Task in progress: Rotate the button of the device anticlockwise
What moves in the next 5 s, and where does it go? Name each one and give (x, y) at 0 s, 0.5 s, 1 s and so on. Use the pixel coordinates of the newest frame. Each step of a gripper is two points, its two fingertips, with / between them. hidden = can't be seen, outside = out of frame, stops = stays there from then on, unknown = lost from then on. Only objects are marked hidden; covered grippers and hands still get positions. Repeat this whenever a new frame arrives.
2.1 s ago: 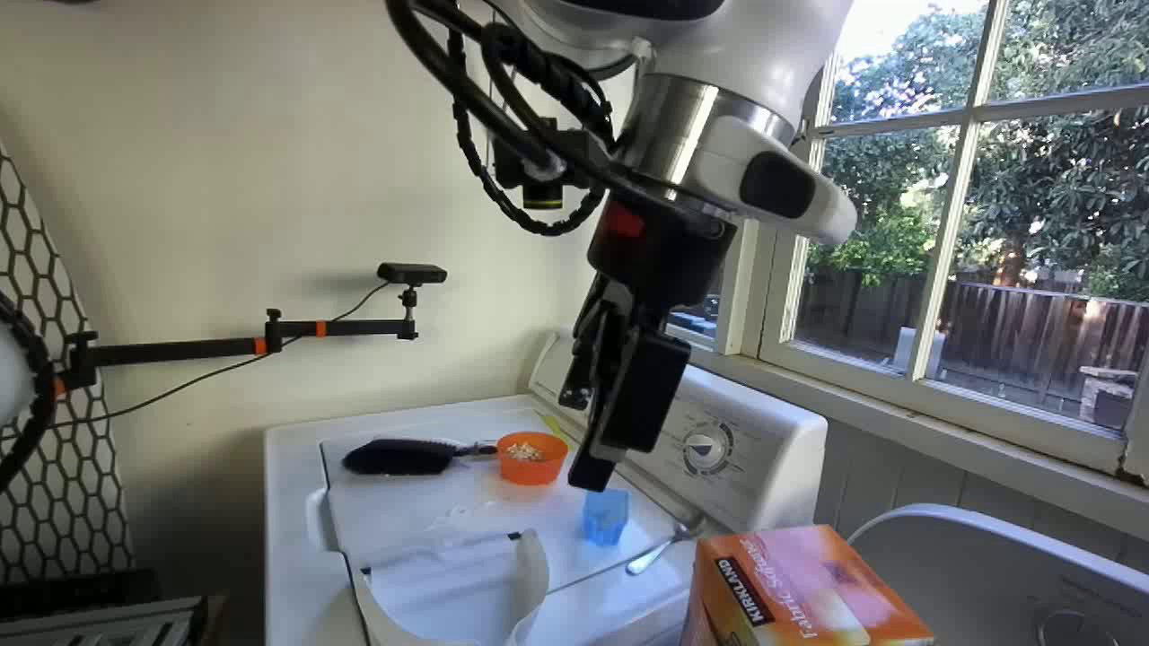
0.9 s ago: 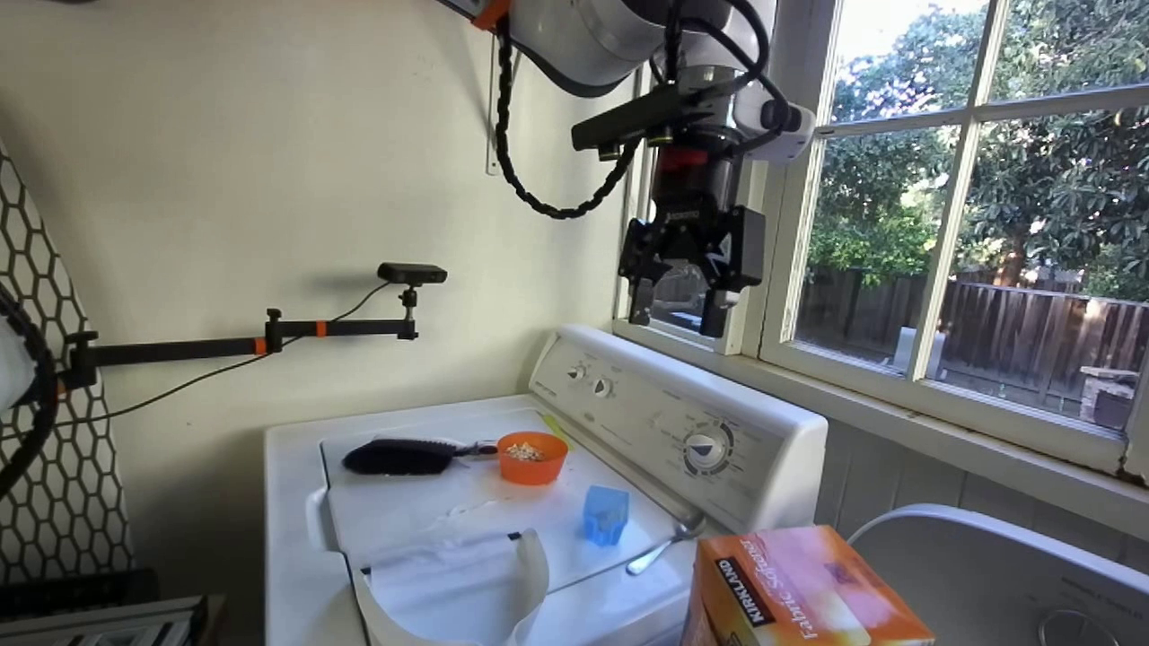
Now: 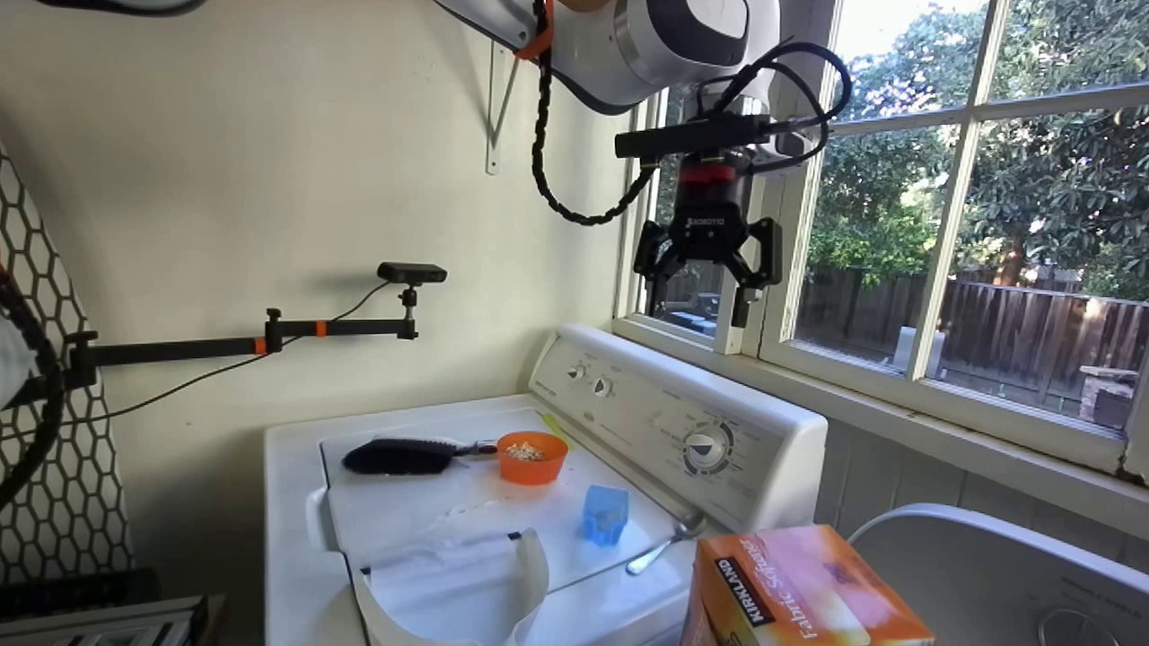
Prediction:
gripper: (738, 329)/(660, 321) (738, 330)/(660, 321) (710, 340)/(645, 331) (671, 375)/(617, 362) (663, 381)/(610, 367) (650, 379)/(600, 368) (613, 373)/(569, 362) (593, 385)/(552, 371) (595, 383)/(554, 370) (592, 379)/(551, 365) (581, 380)/(543, 367)

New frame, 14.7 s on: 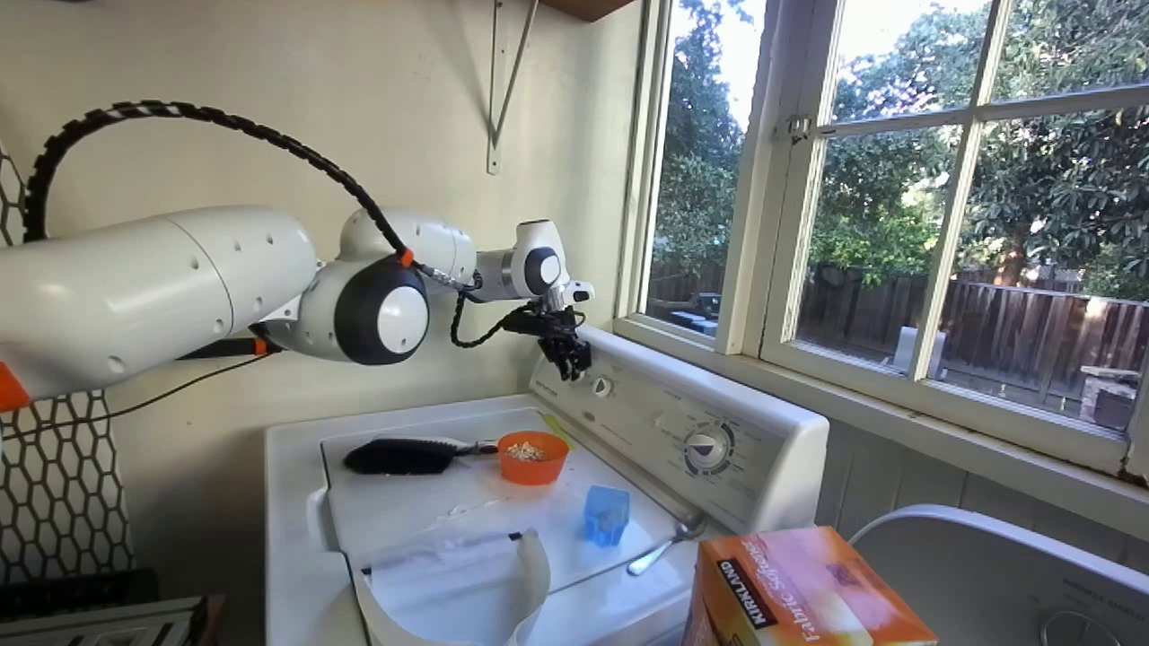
gripper: (577, 380)/(568, 378) (578, 380)/(568, 379) (579, 380)/(567, 380) (570, 372)/(567, 372) (579, 355)/(560, 357) (594, 355)/(557, 350) (594, 356)/(557, 351) (586, 357)/(555, 348) (582, 367)/(556, 355) (588, 375)/(564, 361) (585, 376)/(561, 361)

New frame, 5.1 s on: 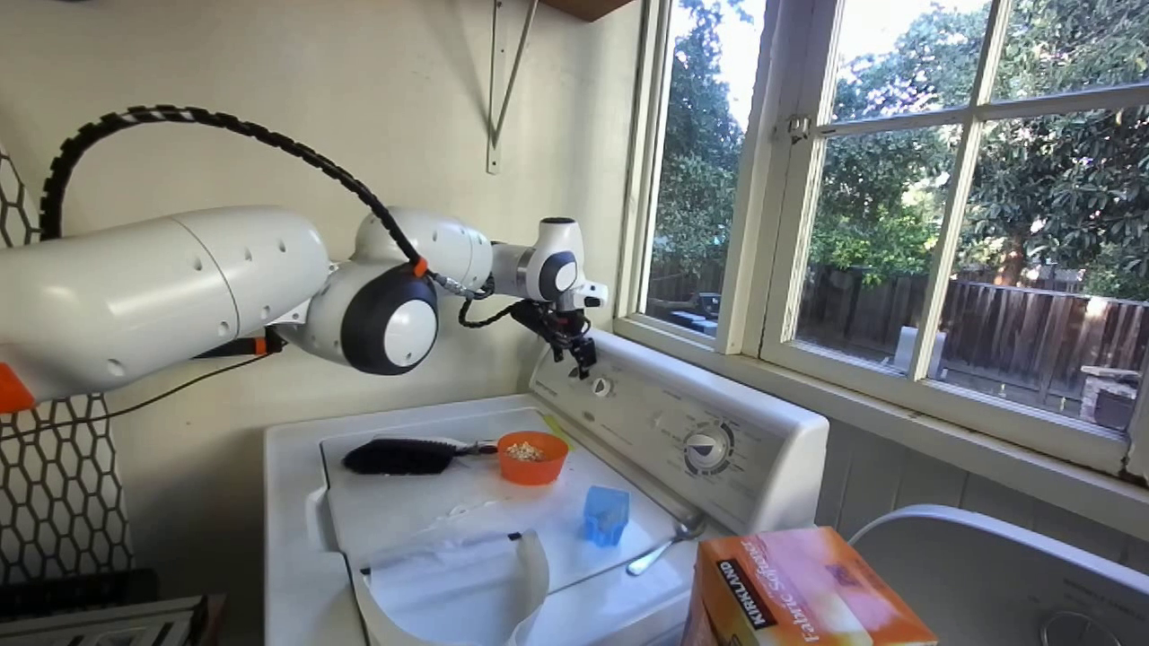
gripper: (584, 377)/(560, 362) (582, 380)/(564, 369) (577, 379)/(569, 375) (575, 379)/(569, 376) (575, 379)/(570, 378) (577, 378)/(570, 378) (578, 377)/(572, 378) (579, 376)/(572, 378) (586, 374)/(571, 379) (609, 352)/(574, 367) (600, 337)/(566, 345)

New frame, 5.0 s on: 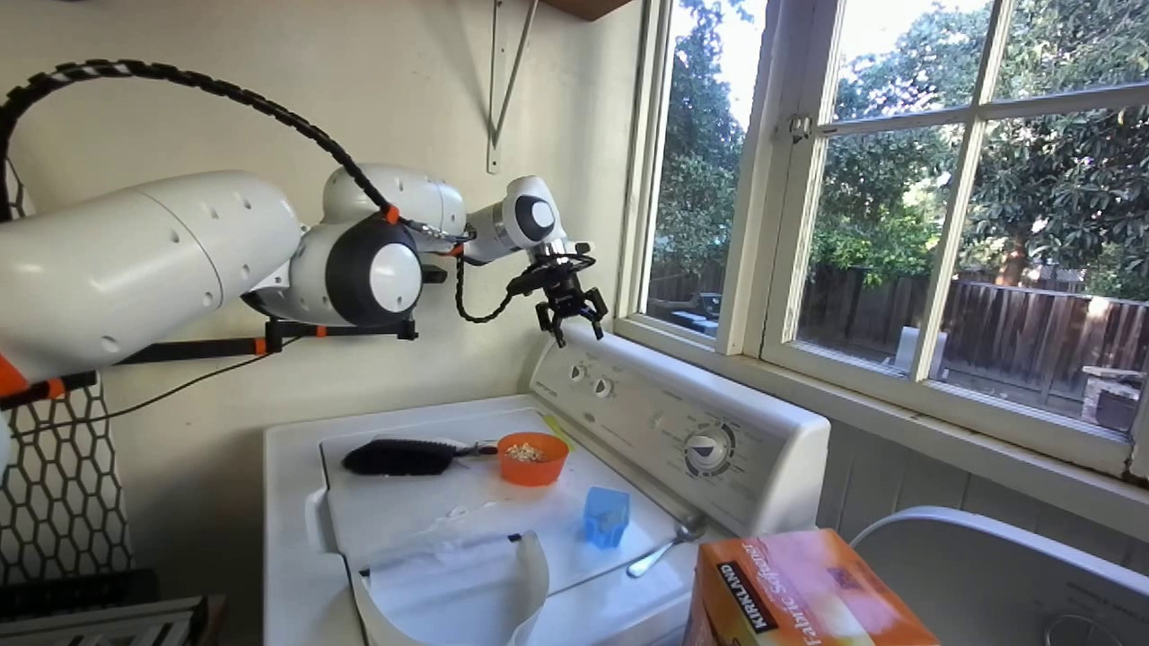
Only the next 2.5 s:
gripper: (600, 337)/(566, 345) (595, 332)/(566, 332) (593, 335)/(567, 334) (593, 337)/(567, 336) (593, 327)/(564, 329) (603, 321)/(567, 322)

